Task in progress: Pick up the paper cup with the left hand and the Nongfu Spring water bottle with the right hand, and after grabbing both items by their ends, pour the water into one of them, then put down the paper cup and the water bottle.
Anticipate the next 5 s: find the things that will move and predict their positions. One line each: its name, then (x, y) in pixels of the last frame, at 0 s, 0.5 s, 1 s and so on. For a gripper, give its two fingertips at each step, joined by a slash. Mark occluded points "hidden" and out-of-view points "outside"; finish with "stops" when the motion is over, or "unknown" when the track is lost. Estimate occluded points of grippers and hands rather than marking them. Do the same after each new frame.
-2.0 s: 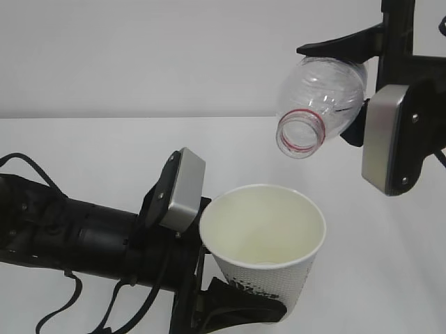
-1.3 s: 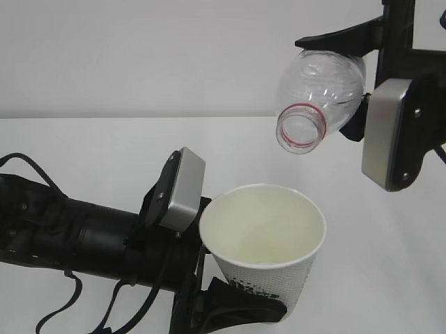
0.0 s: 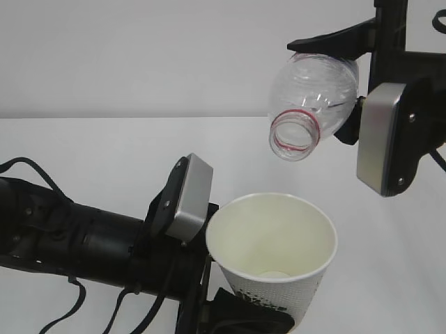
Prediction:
clear water bottle with red label: (314, 98) (314, 98) (314, 97) (314, 97) (314, 97) (314, 97) (314, 97) (314, 97) (314, 97) (314, 88) (314, 82)
robot's right gripper: (292, 100)/(293, 51) (293, 100)/(293, 51) (293, 100)/(292, 52) (293, 100)/(292, 52) (293, 100)/(292, 52) (293, 100)/(292, 52) (293, 100)/(292, 52) (293, 99)/(292, 52) (293, 99)/(292, 52) (293, 98)/(292, 50) (293, 85)/(292, 36)

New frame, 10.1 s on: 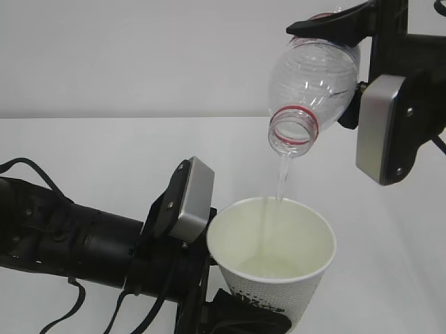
clear water bottle with red label: (314, 80) (314, 80) (314, 80) (314, 79) (314, 79) (314, 79) (315, 77) (315, 76) (315, 74) (315, 72) (316, 70)
robot's right gripper: (293, 83)/(293, 34) (293, 83)/(293, 34) (294, 82)/(293, 33) (294, 82)/(293, 33) (294, 82)/(293, 33) (294, 82)/(293, 33) (294, 80)/(294, 31) (295, 77)/(295, 28) (295, 77)/(294, 28) (295, 72)/(294, 23) (295, 72)/(294, 23)

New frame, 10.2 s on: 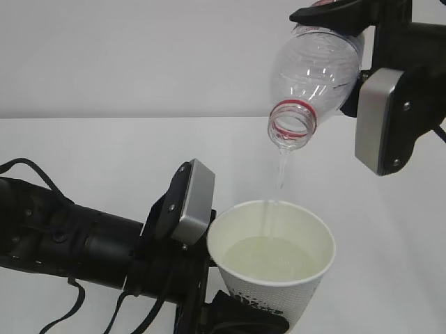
white paper cup: (271, 265) (271, 262) (271, 260) (271, 257) stops
clear water bottle with red label: (316, 69) (316, 69) (316, 69) (316, 68) (316, 68) (317, 67) (317, 67) (317, 65) (318, 60) (319, 53) (320, 45)
robot's left gripper: (279, 273)/(285, 324) (279, 272)/(285, 323) (279, 268)/(285, 318) (279, 263)/(287, 311) stops
robot's right gripper: (297, 70)/(296, 21) (297, 70)/(297, 21) (297, 70)/(297, 21) (297, 70)/(297, 21) (298, 70)/(297, 21) (298, 69)/(297, 20) (298, 68)/(298, 19) (298, 67)/(298, 18) (298, 66)/(300, 15) (295, 64)/(300, 11) (292, 64)/(301, 10)

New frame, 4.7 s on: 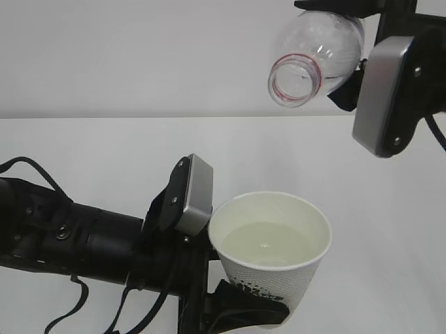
clear water bottle with red label: (319, 51) (320, 41) (322, 32) (324, 24) (325, 20) (327, 22) (328, 24) (339, 23) (364, 18) (394, 29) (409, 62)
robot's right gripper: (294, 64)/(300, 11) (291, 64)/(302, 9) (290, 64)/(303, 10) (288, 63)/(305, 10) (286, 61)/(307, 13) (285, 59)/(308, 16) (284, 57)/(308, 17) (298, 55)/(326, 22) (311, 49)/(341, 21) (361, 55)/(394, 36) (371, 76)/(405, 62)

